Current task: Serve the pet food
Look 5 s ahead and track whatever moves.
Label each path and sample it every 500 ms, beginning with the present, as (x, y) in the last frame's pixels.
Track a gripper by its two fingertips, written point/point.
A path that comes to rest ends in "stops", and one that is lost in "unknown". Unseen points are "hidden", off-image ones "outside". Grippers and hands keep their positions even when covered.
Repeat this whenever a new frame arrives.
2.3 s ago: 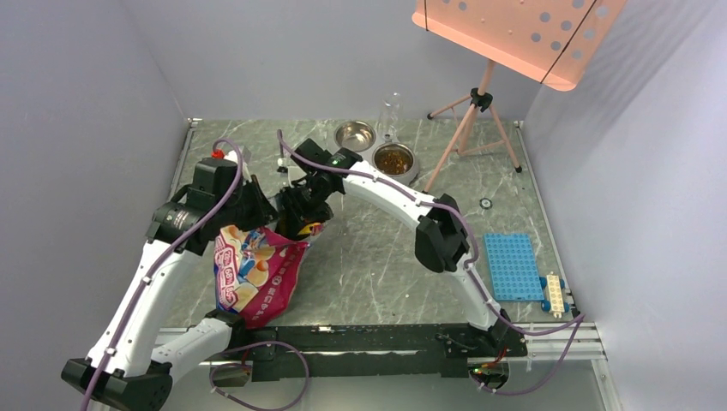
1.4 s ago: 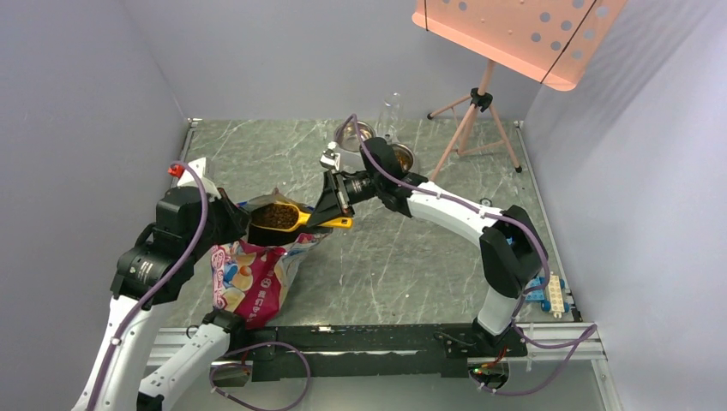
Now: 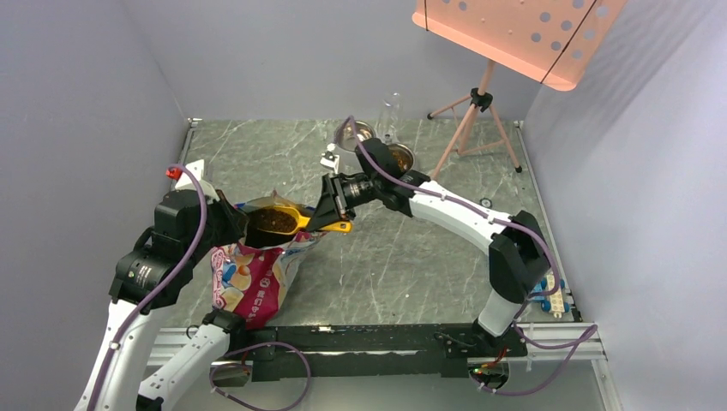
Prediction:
yellow plastic scoop: (294, 223) (295, 221) (296, 222) (310, 214) (342, 161) (362, 134) (367, 136) (366, 138) (361, 142) (366, 141) (372, 128)
robot's right gripper: (307, 228)/(310, 230) (306, 228)/(310, 229) (306, 227)/(308, 231) (324, 226)/(325, 229) (363, 166)/(362, 169) (362, 139)/(363, 145) (366, 135)/(368, 141) (363, 143)/(367, 147) (359, 152)/(365, 154) (362, 151)/(369, 151) (371, 140)/(378, 139)

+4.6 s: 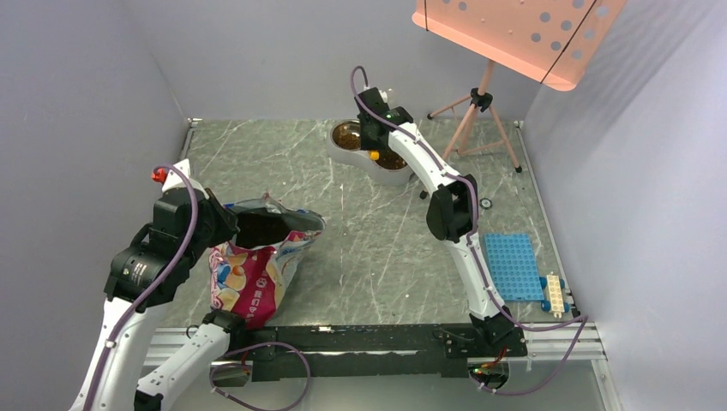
yellow plastic scoop: (369, 140) (374, 124) (357, 167) (327, 224) (306, 232) (300, 226) (298, 221) (291, 228) (300, 223) stops
robot's left gripper: (236, 216)/(236, 216) (245, 216)/(245, 216) (266, 215)/(266, 215) (280, 216)/(280, 216) (285, 220)/(285, 220) (272, 221)/(272, 221) (253, 217)/(253, 217) stops
robot's right gripper: (366, 149)/(373, 149) (371, 133)/(378, 132) (364, 179)/(369, 177) (340, 233)/(345, 231) (314, 238)/(321, 235) (281, 248)/(286, 246) (317, 229)/(320, 230) (304, 234)/(308, 234) (316, 228)/(319, 229) (314, 229)/(318, 231) (319, 222)/(321, 225)

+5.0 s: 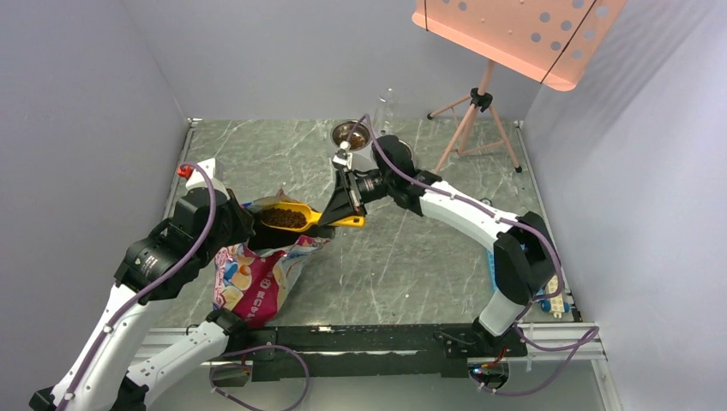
yellow plastic scoop: (302, 218) (308, 228) (301, 233) (343, 186) (377, 145) (401, 166) (407, 163) (405, 158) (408, 151) (408, 146) (371, 174)
robot's right gripper: (319, 223)/(321, 226) (322, 229)/(323, 233) (321, 239)/(322, 242) (358, 200)/(358, 203) (382, 152)/(382, 157) (401, 169)/(403, 175) (407, 166)/(410, 171) (398, 163)/(403, 167) (402, 163)/(409, 164) (402, 157)/(410, 158) (377, 185)/(382, 184)

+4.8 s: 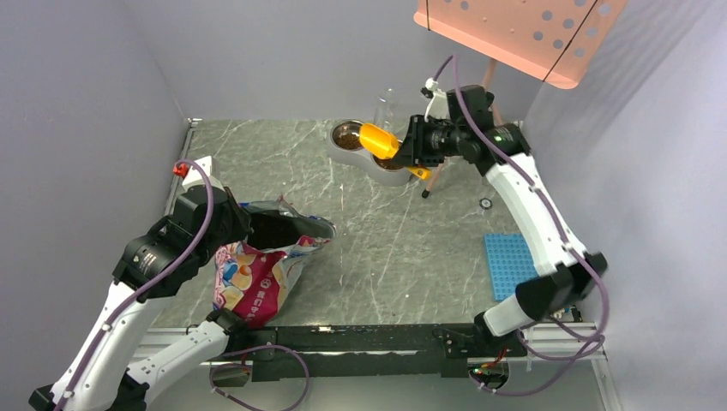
yellow plastic scoop: (391, 149) (325, 231) (304, 232) (298, 237) (294, 222) (287, 223) (307, 223) (328, 172) (350, 150) (362, 146) (363, 144)
robot's left gripper: (249, 216)/(249, 216) (257, 215)/(257, 215) (265, 216)/(265, 216) (266, 214)/(266, 214) (254, 215)/(254, 215) (247, 217)/(247, 217) (241, 218)/(241, 218) (240, 221)/(240, 221) (239, 225)/(239, 225) stops
robot's right gripper: (392, 163)/(398, 163) (341, 247)/(345, 245) (311, 237)/(317, 235) (290, 248)/(296, 247) (310, 227)/(313, 228) (307, 229)/(309, 232) (329, 232)/(329, 234) (346, 178)/(347, 181) (355, 156)/(357, 161) (359, 151)/(363, 156) (363, 149)/(368, 152)

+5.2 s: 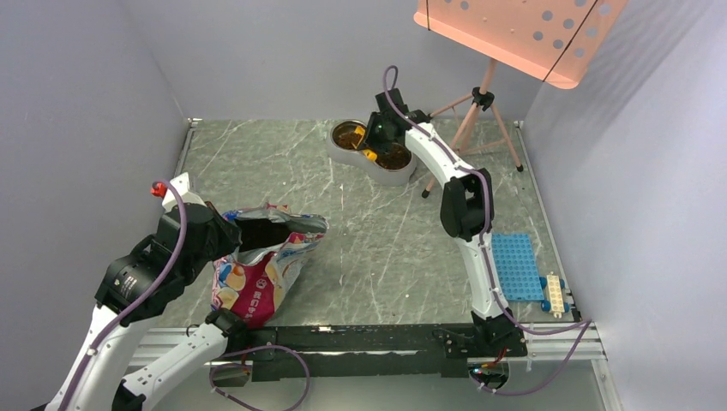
colorful pet food bag: (262, 261) (261, 262) (261, 262) (261, 262) (265, 261) (270, 260) (271, 260) (273, 259) (285, 254) (301, 246) (331, 226)
yellow plastic scoop: (363, 143) (363, 146) (359, 150) (362, 147) (397, 212) (423, 247) (431, 258) stops
robot's left gripper: (239, 228)/(239, 228) (237, 232)/(237, 232) (237, 234)/(237, 234) (238, 233)/(238, 233) (244, 227)/(244, 227) (263, 222)/(263, 222) (268, 222)/(268, 222) (267, 222)/(267, 222) (264, 223)/(264, 223) (295, 206)/(295, 206) (323, 197)/(352, 201)
robot's right gripper: (360, 150)/(366, 153) (359, 154)/(366, 154) (361, 156)/(367, 154) (362, 153)/(369, 151) (396, 221)/(403, 220) (425, 261)/(433, 262) (420, 265)/(443, 268) (320, 212)/(342, 198) (300, 222)/(300, 221) (335, 199)/(335, 199) (353, 175)/(353, 175)

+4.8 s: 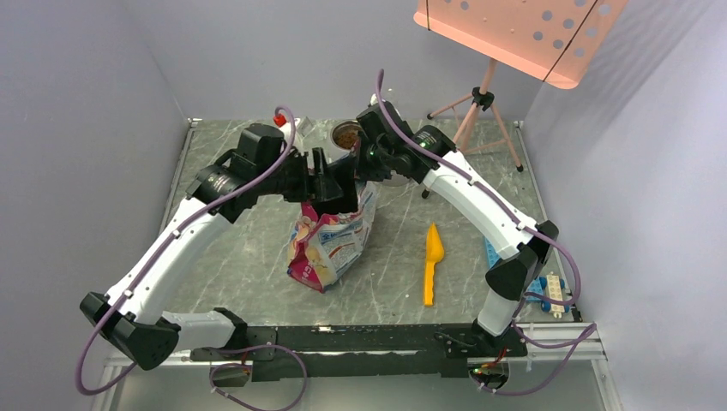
robot's left gripper: (320, 193)/(342, 193) (322, 201)/(353, 212) (293, 202)/(320, 213) (300, 221)/(320, 229) (320, 230)/(320, 230) (307, 229)/(307, 229) (301, 225)/(301, 225) (294, 224)/(294, 224) (281, 217)/(281, 217) (285, 223)/(285, 223) (282, 217)/(282, 217)
robot's right gripper: (354, 175)/(354, 175) (355, 172)/(355, 172) (356, 171)/(356, 171) (355, 171)/(355, 171) (348, 158)/(355, 161) (353, 144)/(367, 132) (349, 158)/(355, 137) (348, 158)/(348, 158) (387, 186)/(387, 186) (382, 203)/(397, 175) (377, 190)/(379, 182)

